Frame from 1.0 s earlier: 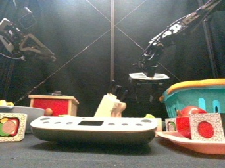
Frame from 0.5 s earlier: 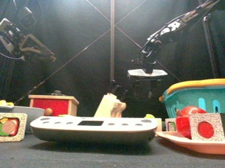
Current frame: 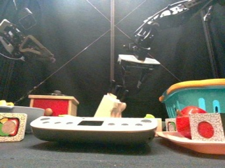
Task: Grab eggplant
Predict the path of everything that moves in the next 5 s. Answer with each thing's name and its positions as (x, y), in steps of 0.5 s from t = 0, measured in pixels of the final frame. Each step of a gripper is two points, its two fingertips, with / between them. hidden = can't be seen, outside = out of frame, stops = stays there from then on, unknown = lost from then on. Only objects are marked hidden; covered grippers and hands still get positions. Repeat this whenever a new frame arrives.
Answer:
left gripper: (53, 62)/(55, 60) (53, 63)/(55, 60) (53, 63)/(55, 60) (50, 72)/(52, 69) (30, 80)/(34, 79) (10, 81)/(24, 86) (6, 91)/(28, 95) (4, 99)/(28, 101) (2, 107)/(28, 107) (6, 110)/(29, 109) (14, 110)/(31, 109)
right gripper: (124, 86)/(138, 88) (119, 85)/(135, 87) (111, 88)/(127, 90) (101, 84)/(116, 88) (92, 88)/(107, 92) (98, 93)/(113, 95) stops

